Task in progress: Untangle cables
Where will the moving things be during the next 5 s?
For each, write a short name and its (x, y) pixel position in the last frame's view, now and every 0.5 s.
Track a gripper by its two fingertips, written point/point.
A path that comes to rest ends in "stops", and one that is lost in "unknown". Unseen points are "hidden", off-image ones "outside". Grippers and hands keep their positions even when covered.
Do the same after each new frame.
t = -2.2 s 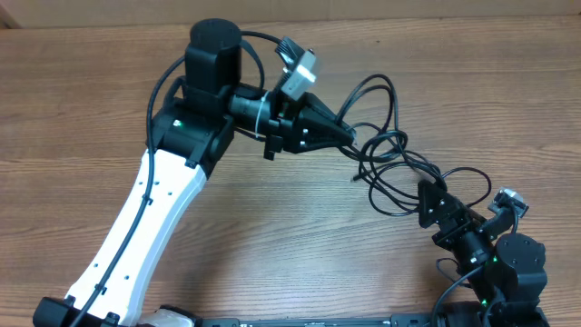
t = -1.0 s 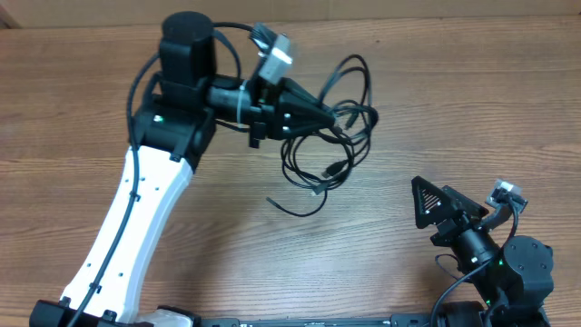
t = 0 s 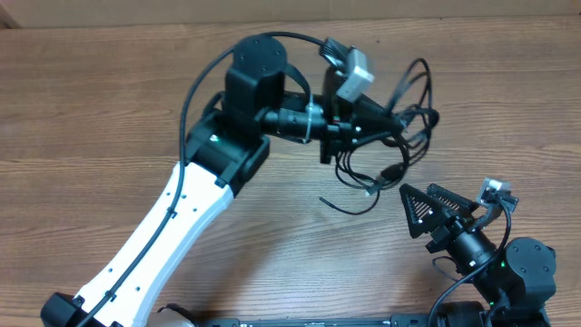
tangled black cables: (390, 143) (399, 148) (395, 157) (379, 170) (375, 171) (374, 165) (350, 158) (327, 151) (352, 146) (375, 147) (390, 168)
robot's left gripper: (402, 127)/(402, 128) (421, 143)/(421, 144) (382, 99)/(382, 99) (352, 121)/(352, 121) (308, 127)/(309, 127) (318, 120)/(318, 120) (334, 126)/(334, 126) (322, 111)/(322, 111) (349, 99)/(349, 99) (381, 122)/(382, 122) (402, 155)/(402, 155)
robot's right gripper: (404, 187)/(429, 186) (417, 186)/(421, 186) (419, 186)/(419, 186) (418, 181)/(418, 181) (433, 182)/(433, 182) (445, 196)/(445, 196) (455, 205)/(455, 205) (465, 208)/(465, 209) (443, 179)/(456, 196) (414, 184)/(436, 186) (412, 184)/(435, 186)

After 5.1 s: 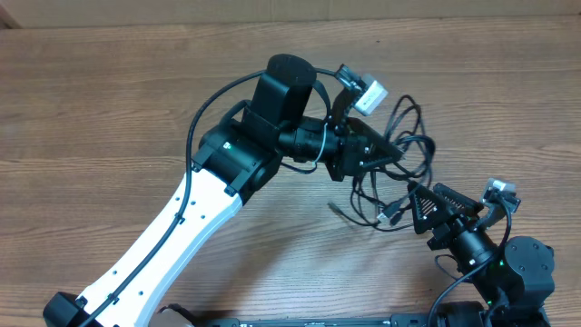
tangled black cables: (392, 171) (379, 163) (389, 173) (400, 181) (392, 174) (377, 159) (382, 154) (402, 164) (431, 182) (428, 182) (408, 183)
robot's left gripper: (397, 153)/(398, 154) (392, 149)/(392, 149) (402, 165)/(402, 165) (409, 181)/(409, 181) (397, 179)/(397, 180) (369, 126)/(369, 126) (373, 116)/(373, 116) (419, 128)/(419, 128) (459, 153)/(459, 153) (427, 135)/(432, 131) (346, 126)/(386, 95)
robot's right gripper: (412, 184)/(435, 186) (412, 184)/(435, 186) (424, 185)/(449, 195) (429, 184)/(454, 196) (443, 188)/(471, 208) (412, 193)/(451, 196) (384, 209)/(420, 188) (382, 212)/(417, 189) (391, 206)/(409, 194) (400, 200)/(400, 200) (401, 199)/(401, 199)

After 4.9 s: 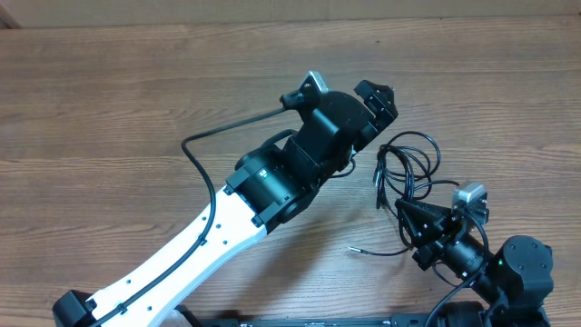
tangled black cables: (406, 183) (419, 185) (401, 194) (362, 207) (347, 212) (347, 212) (347, 212) (346, 207) (342, 185) (347, 181) (365, 196)
robot's left gripper: (349, 127)/(387, 92) (318, 140)/(370, 136) (346, 150)/(389, 162) (305, 162)/(353, 182) (284, 165)/(329, 181) (296, 178)/(334, 198) (306, 178)/(336, 193) (324, 189)/(325, 189) (321, 168)/(321, 168) (330, 149)/(330, 149) (369, 167)/(369, 168)
robot's right gripper: (400, 200)/(400, 200) (419, 183)/(419, 183) (441, 166)/(442, 167) (444, 166)/(452, 176) (443, 168)/(455, 183) (447, 168)/(461, 187) (448, 168)/(462, 187) (448, 168)/(463, 187) (448, 169)/(465, 186) (444, 170)/(464, 183) (435, 172)/(460, 181)

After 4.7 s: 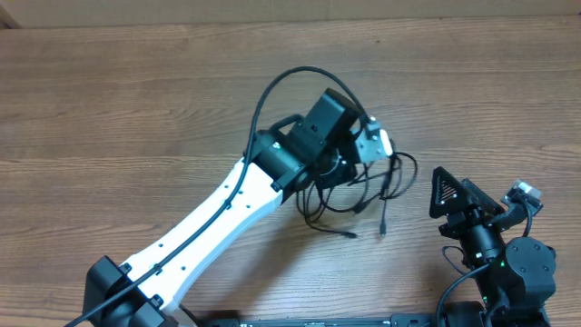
tangled black cables: (354, 191) (372, 199) (397, 189) (403, 191) (391, 179) (376, 159) (369, 149) (378, 162) (388, 175) (389, 180) (386, 184)
robot's left gripper: (347, 155)/(347, 155) (372, 168)/(372, 168) (387, 147)/(387, 148) (395, 151)/(395, 152) (369, 133)/(369, 134) (333, 114)/(333, 114) (344, 114)/(345, 114) (366, 133)/(366, 133) (378, 147)/(378, 147) stops
robot's right gripper: (438, 171)/(461, 181) (437, 173)/(458, 180) (440, 169)/(456, 184) (446, 172)/(452, 183) (449, 179)/(449, 179) (453, 183)/(453, 183) (452, 172)/(463, 194) (432, 164)/(453, 172) (424, 168)/(446, 173) stops

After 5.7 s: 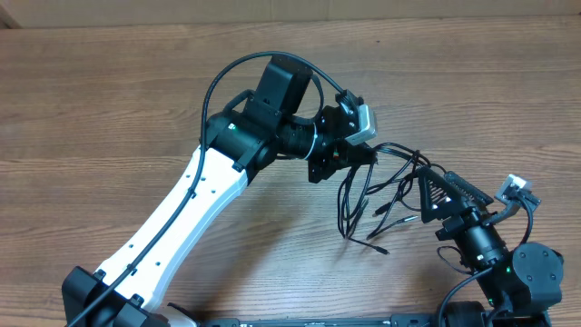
tangled black cables: (382, 189) (387, 185) (393, 179) (395, 157) (414, 166) (416, 180) (415, 189) (416, 195) (419, 203) stops
robot's left gripper: (374, 159)/(374, 159) (378, 154)/(378, 154) (381, 150)/(381, 150) (376, 121)/(376, 121) (398, 134)/(398, 135) (401, 147)/(402, 147) (413, 165)/(413, 165) (418, 175)/(418, 175) (431, 190)/(431, 190) stops
robot's right gripper: (423, 169)/(446, 174) (422, 170)/(445, 174) (430, 168)/(452, 179) (430, 168)/(453, 178) (416, 172)/(439, 169) (416, 172)/(439, 170) (418, 171)/(440, 170) (421, 170)/(443, 171) (426, 170)/(440, 170) (429, 170)/(443, 173) (436, 170)/(447, 173)

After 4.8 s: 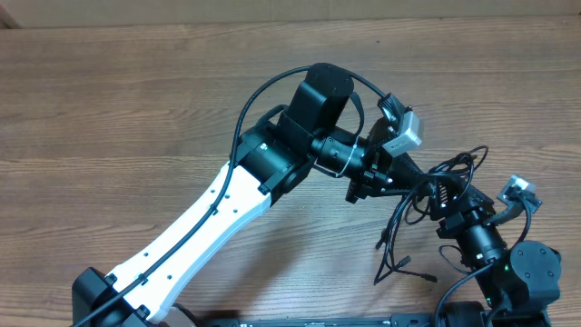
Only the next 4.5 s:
tangled black cables: (421, 202) (419, 202) (418, 200) (403, 183) (356, 219) (336, 211) (332, 209) stops
robot's left gripper: (431, 191)/(431, 191) (431, 193)/(431, 194) (425, 186)/(425, 187) (398, 152)/(398, 152) (396, 147)/(396, 149) (321, 156)/(329, 161) (278, 154)/(303, 164) (289, 169)/(311, 177) (289, 171)/(315, 180) (286, 169)/(316, 180)

